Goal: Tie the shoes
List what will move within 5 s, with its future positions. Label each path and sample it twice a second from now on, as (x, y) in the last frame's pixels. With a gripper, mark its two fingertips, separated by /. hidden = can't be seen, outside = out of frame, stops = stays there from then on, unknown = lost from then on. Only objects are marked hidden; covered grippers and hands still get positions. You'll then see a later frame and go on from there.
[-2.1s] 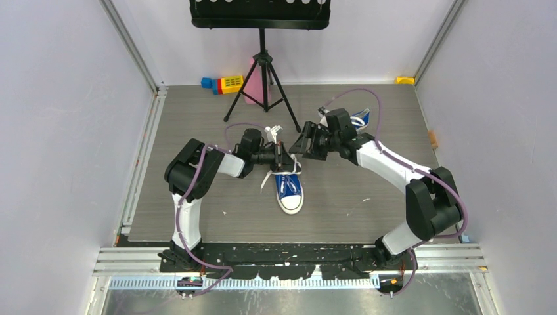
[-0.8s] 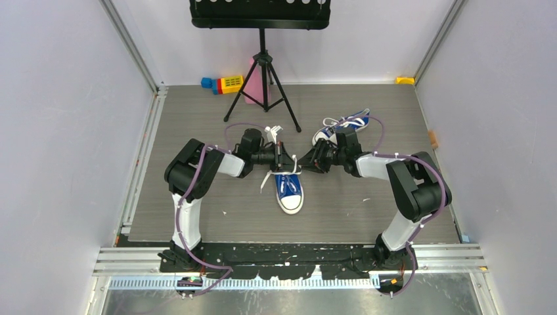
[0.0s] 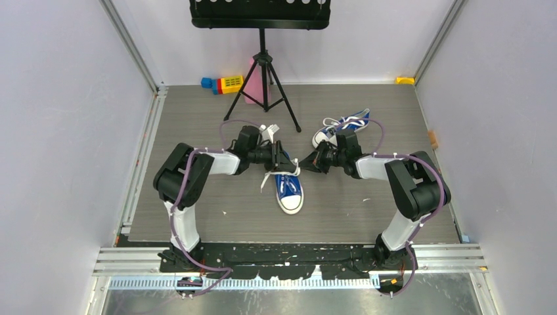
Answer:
robot's left gripper: (294, 169)/(296, 169) (282, 169)/(287, 168) (290, 157)/(301, 160) (287, 161)/(297, 164) (292, 162)/(294, 163) (287, 162)/(287, 162) (279, 168)/(280, 168) (280, 177)/(280, 177) (274, 178)/(275, 178) (273, 171)/(274, 171) (272, 171)/(272, 171)
robot's right gripper: (298, 166)/(298, 166) (297, 165)/(297, 165) (296, 166)/(296, 166) (296, 166)/(296, 166) (296, 166)/(296, 166) (287, 161)/(287, 161) (285, 163)/(285, 163) (295, 167)/(295, 167) (301, 175)/(301, 175) (303, 180)/(303, 180) (308, 183)/(308, 183)

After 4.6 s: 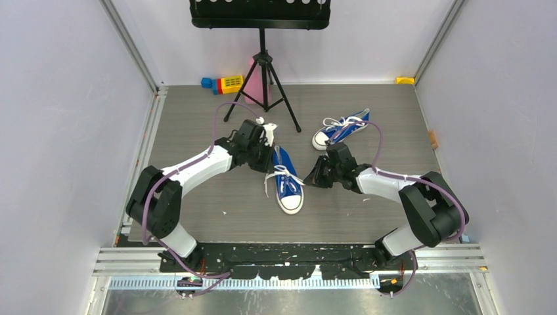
robot's left gripper: (273, 170)/(274, 171) (271, 172)/(271, 172) (264, 177)/(264, 177) (263, 180)/(263, 180) (263, 181)/(263, 181) (261, 179)/(262, 179) (260, 176)/(261, 176) (260, 174)/(261, 174) (262, 177)/(262, 177) (251, 177)/(265, 181) (225, 165)/(250, 166)
robot's right gripper: (305, 182)/(305, 182) (309, 183)/(309, 183) (311, 184)/(311, 184) (316, 182)/(316, 182) (318, 180)/(318, 180) (320, 179)/(320, 179) (322, 178)/(322, 178) (323, 178)/(323, 178) (322, 179)/(322, 179) (315, 175)/(328, 175) (306, 161)/(326, 163)

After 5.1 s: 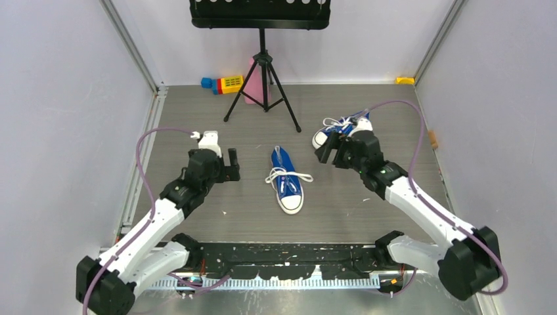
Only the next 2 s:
robot's left gripper: (212, 165)/(238, 165) (184, 165)/(210, 161) (185, 161)/(210, 158) (194, 155)/(218, 155) (196, 154)/(220, 155)
robot's right gripper: (318, 151)/(337, 155) (363, 153)/(385, 160) (367, 155)/(387, 160) (369, 148)/(391, 155) (369, 148)/(391, 155)

